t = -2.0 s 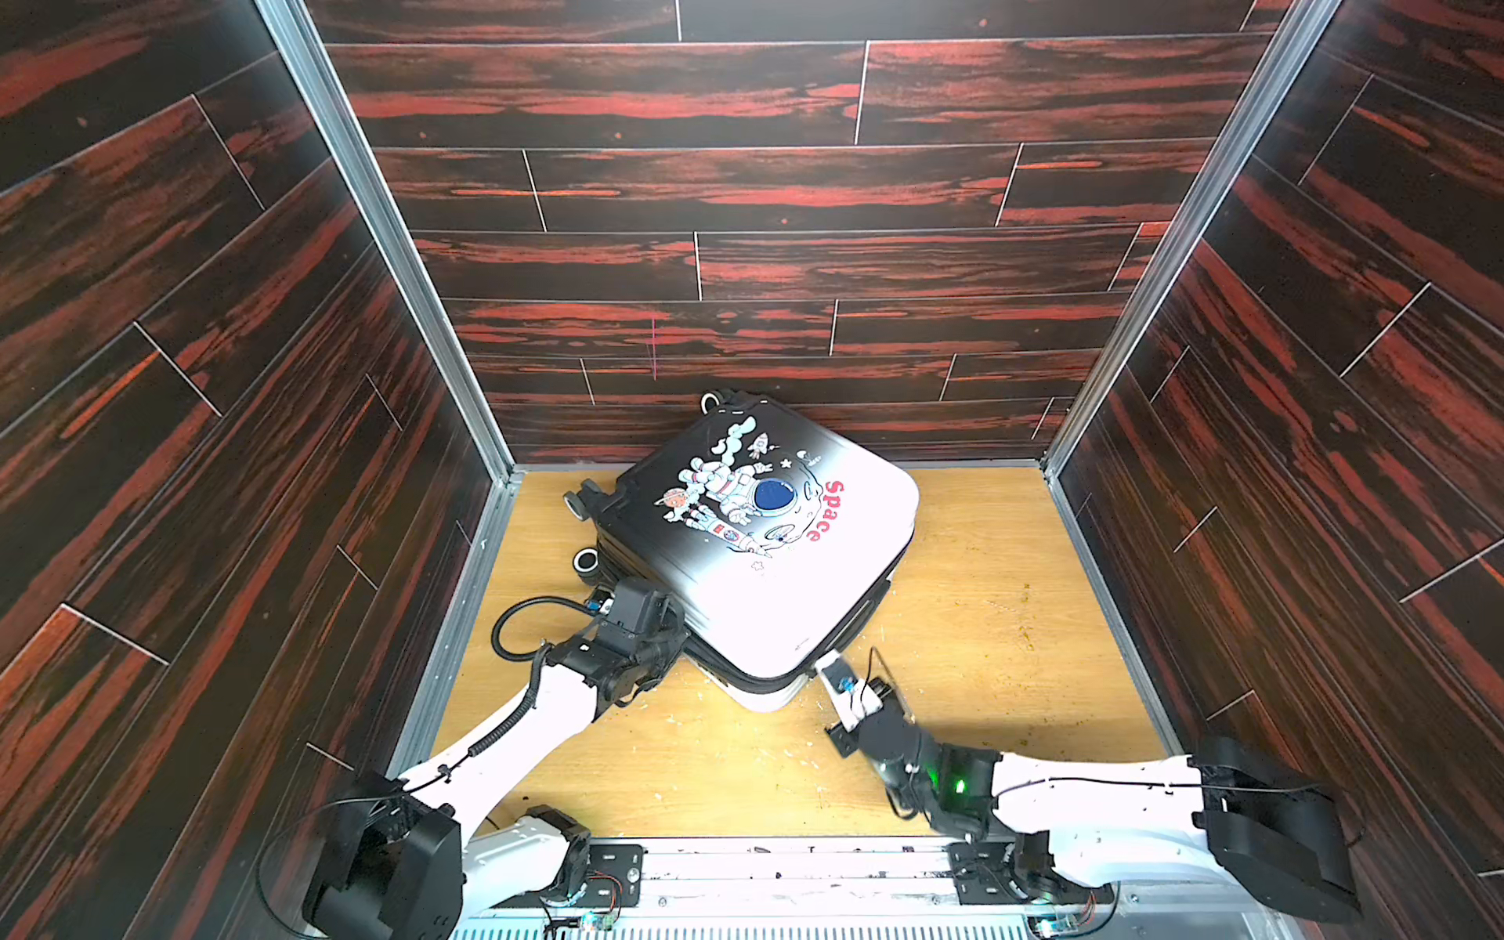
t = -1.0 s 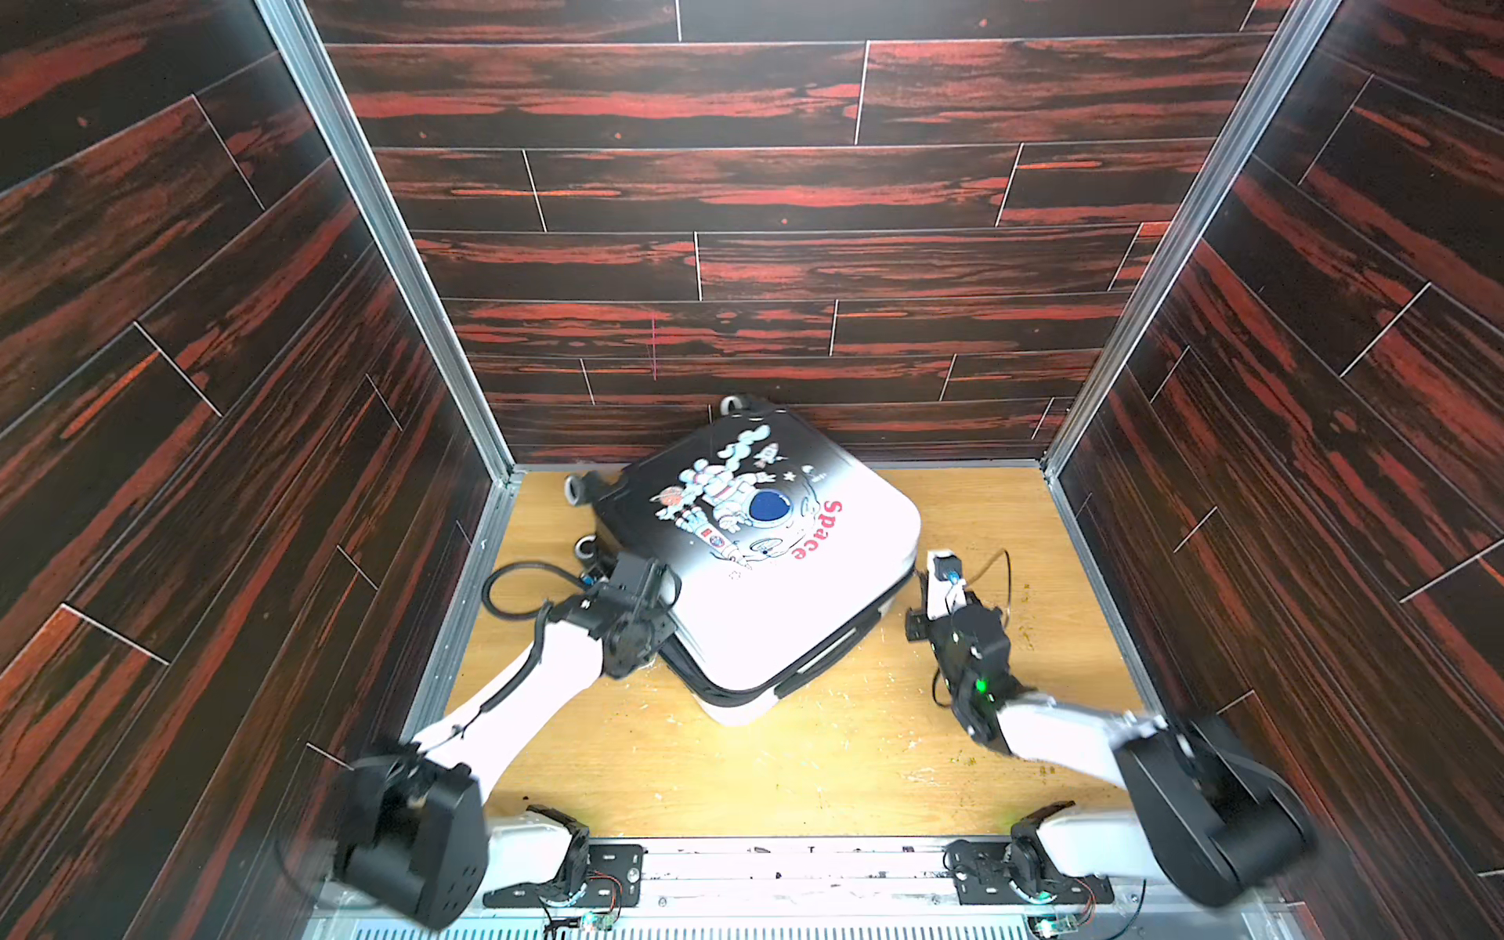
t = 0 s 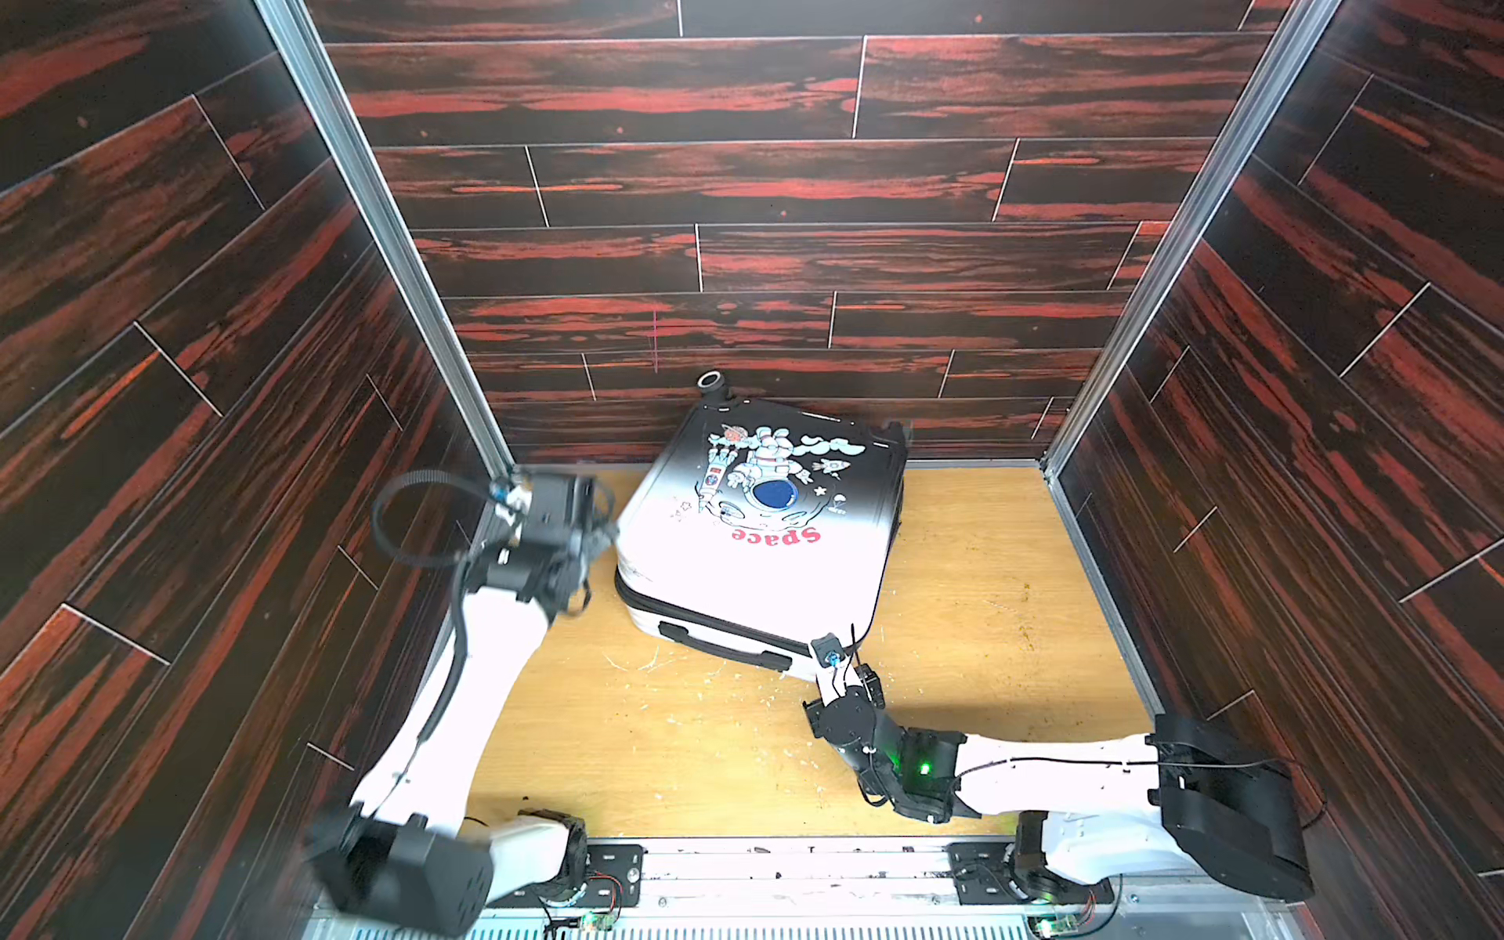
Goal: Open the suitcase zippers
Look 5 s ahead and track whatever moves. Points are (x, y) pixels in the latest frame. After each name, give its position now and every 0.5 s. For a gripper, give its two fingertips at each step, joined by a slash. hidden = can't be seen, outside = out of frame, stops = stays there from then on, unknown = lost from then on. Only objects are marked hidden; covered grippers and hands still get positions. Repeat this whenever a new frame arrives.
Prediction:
space-print suitcase: (761, 531) (761, 531) (761, 531) (747, 540) (722, 538) (696, 536) (708, 533) (717, 531) (725, 533) (772, 543) (807, 558)
left gripper: (604, 526)/(606, 538) (700, 630)/(710, 639) (712, 630)/(721, 639) (689, 637)/(698, 646) (677, 640)/(685, 649) (665, 643)/(672, 653) (742, 592)/(746, 622) (672, 530)/(670, 567) (608, 504)/(622, 532) (701, 548)/(722, 577) (742, 554)/(755, 588)
right gripper: (813, 672)/(823, 670) (813, 670)/(823, 667) (813, 670)/(823, 667) (815, 681)/(825, 677) (835, 633)/(844, 630) (854, 585)/(863, 583) (898, 541)/(900, 569) (878, 493)/(877, 528) (841, 474)/(845, 493) (864, 455)/(867, 471) (891, 467)/(893, 489)

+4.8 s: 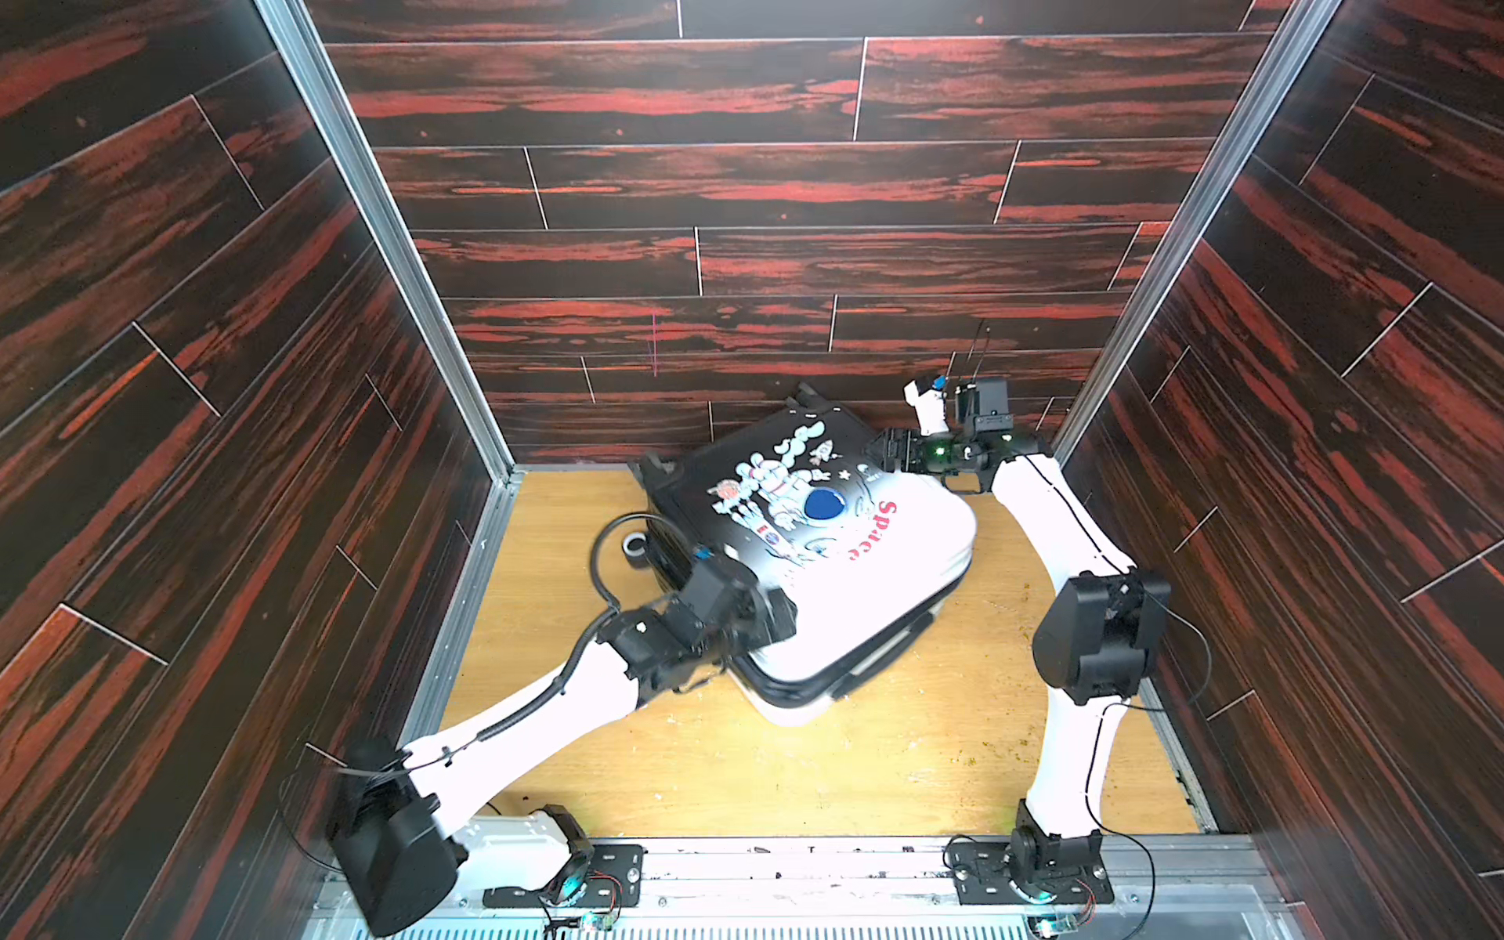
space-print suitcase: (806, 555) (807, 562) (812, 566) (819, 566) (806, 568) (779, 556) (775, 544) (780, 537) (788, 521) (803, 474) (808, 459)
left gripper: (778, 592)/(792, 630) (700, 510)/(712, 540) (653, 453)/(661, 475) (658, 453)/(665, 472) (639, 472)/(651, 491) (613, 469)/(633, 489) (621, 425)/(642, 450) (631, 409)/(654, 435) (620, 410)/(643, 438) (584, 447)/(617, 486) (627, 474)/(655, 512)
right gripper: (884, 442)/(884, 461) (899, 497)/(903, 523) (909, 558)/(920, 587) (927, 603)/(935, 631) (958, 570)/(952, 594) (929, 522)/(932, 549) (853, 557)/(869, 597) (794, 583)/(805, 612) (811, 498)/(825, 521) (890, 375)/(895, 403) (928, 315)/(924, 352)

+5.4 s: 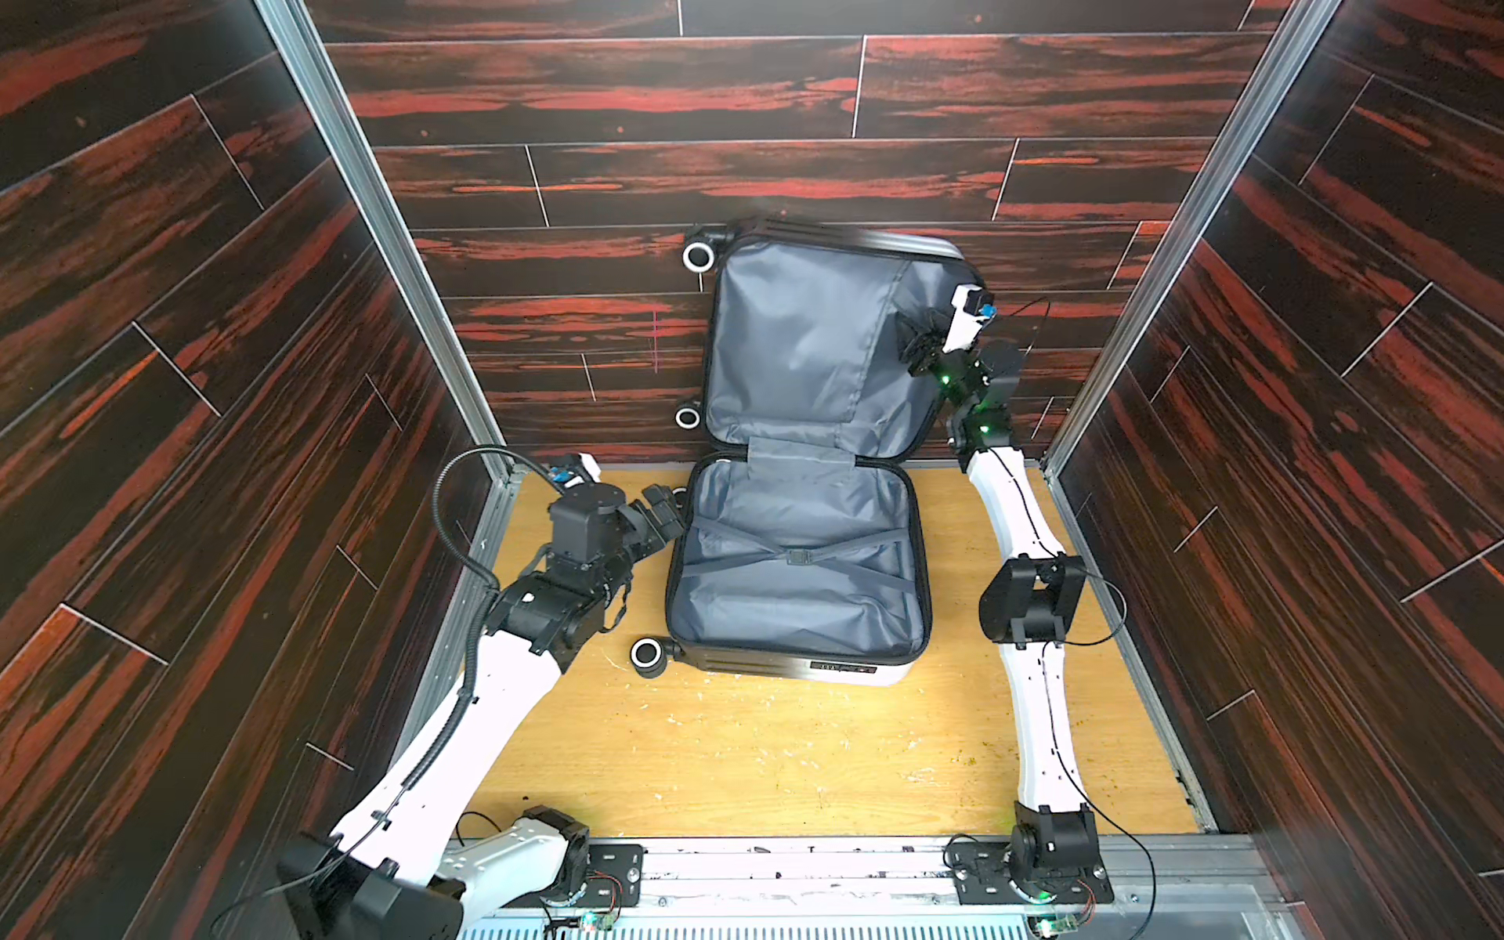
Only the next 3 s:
left gripper: (656, 486)/(679, 524) (650, 484)/(671, 526) (594, 559)/(613, 598) (599, 597)/(614, 633) (611, 585)/(623, 623) stops
right gripper: (912, 331)/(909, 364) (912, 316)/(919, 351) (938, 474)/(940, 517) (971, 579)/(964, 619) stops

